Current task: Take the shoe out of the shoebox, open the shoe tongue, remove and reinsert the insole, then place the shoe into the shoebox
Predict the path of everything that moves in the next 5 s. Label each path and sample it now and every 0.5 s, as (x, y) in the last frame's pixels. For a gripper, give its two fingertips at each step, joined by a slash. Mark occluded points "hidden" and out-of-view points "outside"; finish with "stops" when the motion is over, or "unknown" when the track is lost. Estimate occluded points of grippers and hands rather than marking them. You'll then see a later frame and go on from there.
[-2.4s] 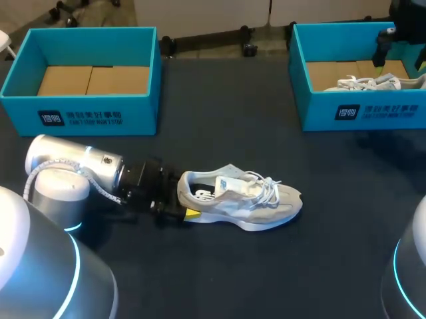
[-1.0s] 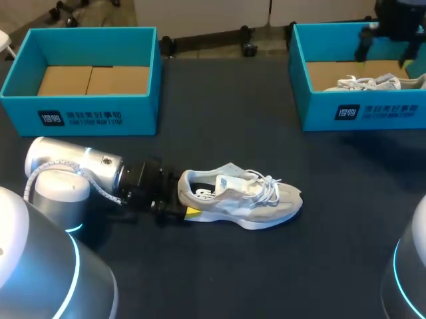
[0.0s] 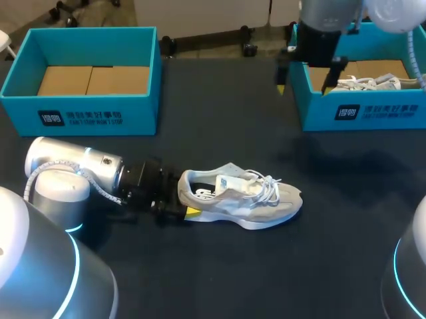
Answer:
robot's right gripper: (282, 93)/(318, 95) (255, 116)/(292, 119) (229, 143)/(267, 146) (212, 166)/(250, 171) (212, 165)/(250, 170) (209, 170)/(246, 175) (205, 171)/(242, 175) (198, 178)/(235, 179) (203, 186)/(239, 185) (210, 193)/(245, 189) (219, 193)/(252, 186)

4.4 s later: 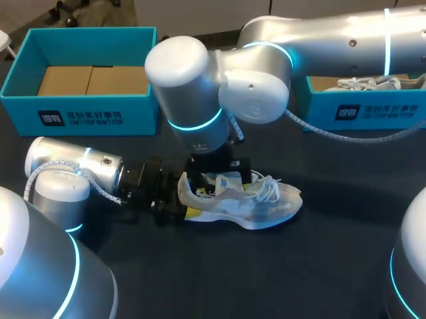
robot's right gripper: (208, 191)/(243, 188) (217, 194)/(250, 187) (226, 193)/(257, 182) (231, 188)/(261, 176) (240, 181)/(259, 175) (258, 175)/(261, 175) (276, 178)/(277, 178) (282, 185)/(293, 184) (287, 194)/(304, 193) (282, 191)/(303, 191) (262, 167)/(296, 165)

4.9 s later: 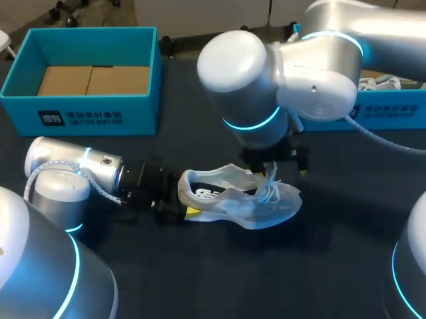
robot's right gripper: (266, 174)/(300, 172) (243, 150)/(258, 144) (224, 153)/(224, 153) (214, 167)/(214, 167) (215, 167)/(215, 167) (218, 172)/(218, 172) (221, 178)/(221, 178) (222, 184)/(222, 184) (227, 189)/(227, 189) (229, 194)/(231, 190) (222, 193)/(227, 184)

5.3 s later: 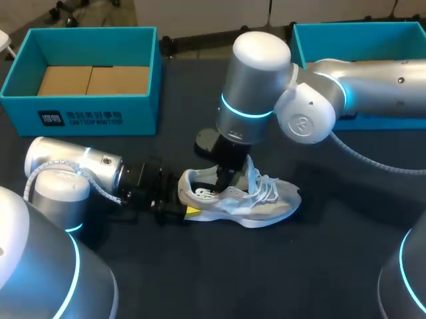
black insole with white logo: (236, 197) (236, 197) (236, 198) (235, 196) (234, 193) (233, 189) stops
robot's right gripper: (219, 196)/(224, 187) (221, 197)/(223, 192) (223, 198)/(223, 197) (226, 191)/(226, 191) (222, 185)/(222, 185) (216, 175)/(216, 175) (209, 170)/(209, 170) (201, 169)/(201, 168) (198, 170)/(200, 164) (203, 174)/(211, 157) (202, 166)/(210, 151)

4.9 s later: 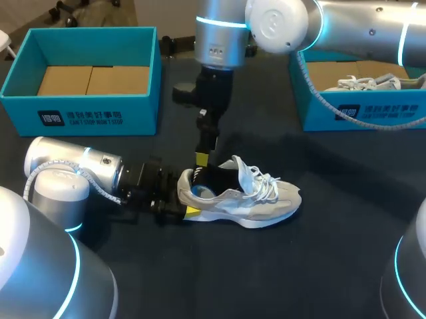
robot's right gripper: (203, 166)/(210, 151) (205, 165)/(213, 151) (207, 162)/(211, 154) (206, 165)/(206, 165) (205, 163)/(207, 158) (208, 159)/(208, 159) (206, 146)/(206, 146) (204, 116)/(204, 116) (203, 89)/(203, 89) (205, 91)/(205, 91) (203, 94)/(203, 94)

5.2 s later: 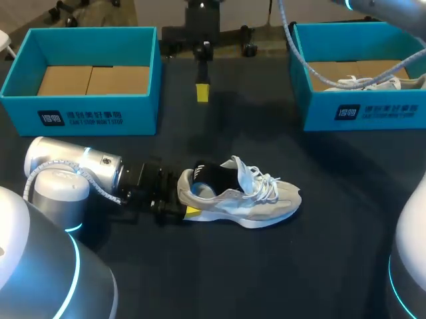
black insole with white logo: (232, 187) (232, 187) (232, 187) (232, 187) (232, 187) (232, 187) (232, 187) (232, 187) (231, 186) (229, 183) (227, 179)
robot's right gripper: (203, 103)/(203, 103) (201, 128)/(201, 128) (197, 149)/(197, 149) (201, 159)/(203, 160) (205, 160)/(207, 160) (208, 167)/(211, 168) (204, 174)/(207, 175) (204, 180)/(206, 181) (202, 179)/(204, 180) (204, 177)/(205, 177) (206, 167)/(206, 167)

